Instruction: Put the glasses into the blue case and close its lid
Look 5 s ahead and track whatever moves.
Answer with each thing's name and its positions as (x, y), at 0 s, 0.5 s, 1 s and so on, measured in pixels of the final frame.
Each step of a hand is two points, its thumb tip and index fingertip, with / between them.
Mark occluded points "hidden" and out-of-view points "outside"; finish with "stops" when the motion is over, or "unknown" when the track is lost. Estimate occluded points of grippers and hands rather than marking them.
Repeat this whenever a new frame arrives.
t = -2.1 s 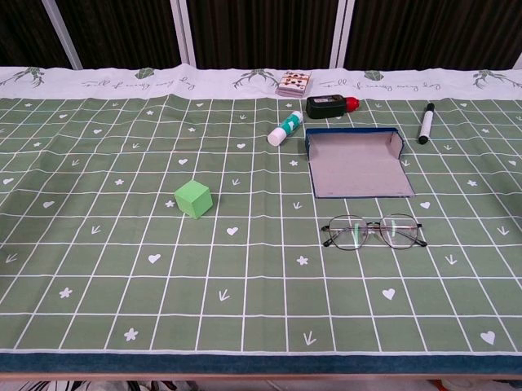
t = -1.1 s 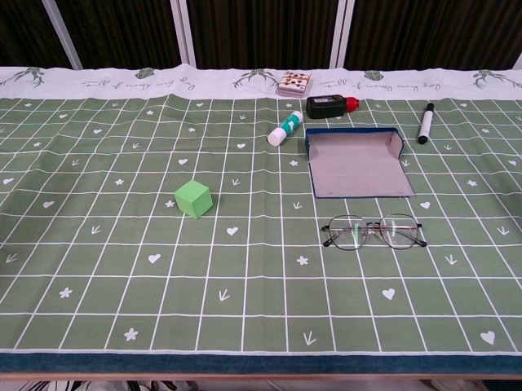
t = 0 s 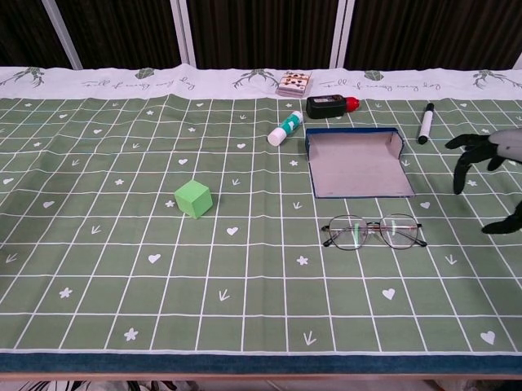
wire-framed glasses: (374, 232) (374, 232) (374, 232) (374, 232) (374, 231) (374, 230) (370, 215) (364, 179) (359, 143) (353, 140) (349, 146)
five-fingered robot hand: (483, 231)/(458, 193) (410, 225)/(399, 201) (384, 230)/(376, 206) (373, 230)/(370, 211) (369, 226)/(371, 215) (369, 226)/(372, 219) (367, 211)/(370, 207) (361, 173)/(364, 169) (356, 139)/(358, 135) (348, 135)/(350, 131) (345, 141)/(346, 137)

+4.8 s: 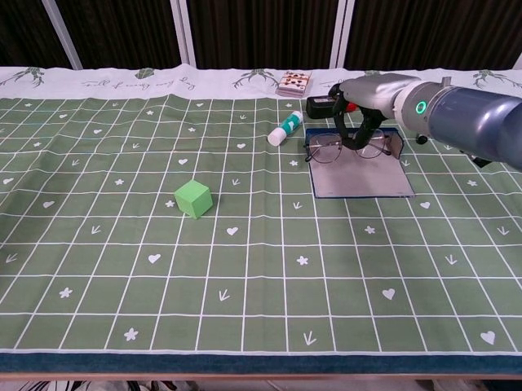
wire-framed glasses: (348, 147) (350, 145) (358, 144) (359, 148) (357, 147) (360, 149) stops
five-fingered robot hand: (343, 142)/(345, 138) (347, 141)/(348, 137) (354, 139)/(356, 135) (356, 145)/(359, 141) (355, 143)/(357, 139) (358, 146)/(360, 142) (362, 148)/(361, 143) (364, 151)/(352, 126) (377, 162)/(352, 107) (392, 181)/(367, 122) (385, 187)/(360, 138)

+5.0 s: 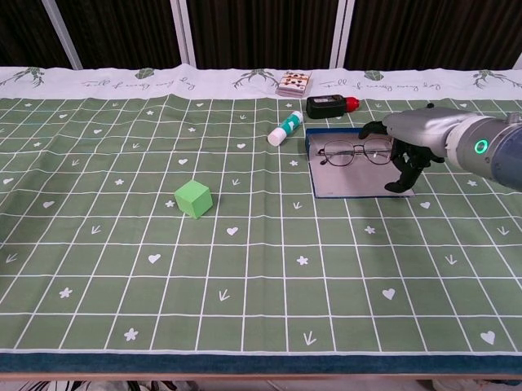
five-fingered robot hand: (385, 187)/(360, 138) (380, 181)/(357, 144) (379, 187)/(356, 152) (382, 183)/(360, 149) (383, 180)/(363, 147) (378, 174)/(360, 143) (378, 171)/(358, 136) (389, 190)/(361, 128) (387, 201)/(360, 134) (374, 202)/(352, 136) (367, 197)/(348, 142)

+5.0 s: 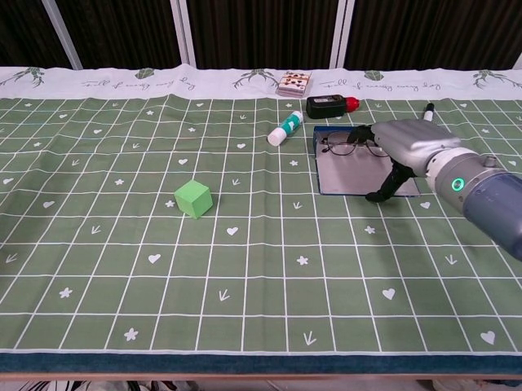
wire-framed glasses: (361, 144) (361, 144) (361, 143) (360, 138) (359, 132) (357, 124) (356, 123) (356, 123) (356, 124) (352, 134) (347, 150)
blue glasses case: (365, 160) (365, 160) (365, 159) (363, 151) (362, 139) (360, 131) (359, 128) (359, 128) (359, 129) (357, 138) (354, 154)
five-fingered robot hand: (366, 197)/(348, 143) (366, 198)/(350, 145) (367, 197)/(351, 148) (367, 182)/(354, 148) (366, 165)/(353, 137) (364, 153)/(357, 132) (363, 142)/(356, 125) (365, 137)/(361, 128) (364, 139)/(364, 131) (363, 148)/(362, 142) (363, 160)/(361, 154)

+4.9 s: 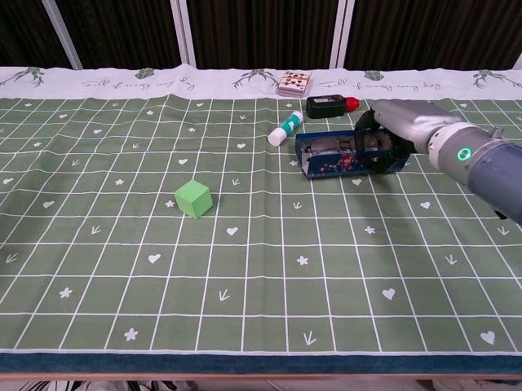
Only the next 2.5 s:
wire-framed glasses: (346, 148) (349, 155) (352, 160) hidden hidden hidden
five-fingered robot hand: (362, 161)/(360, 156) (366, 156)/(364, 149) (368, 150)/(366, 142) (363, 141)/(361, 134) (362, 145)/(349, 116) (358, 140)/(339, 88)

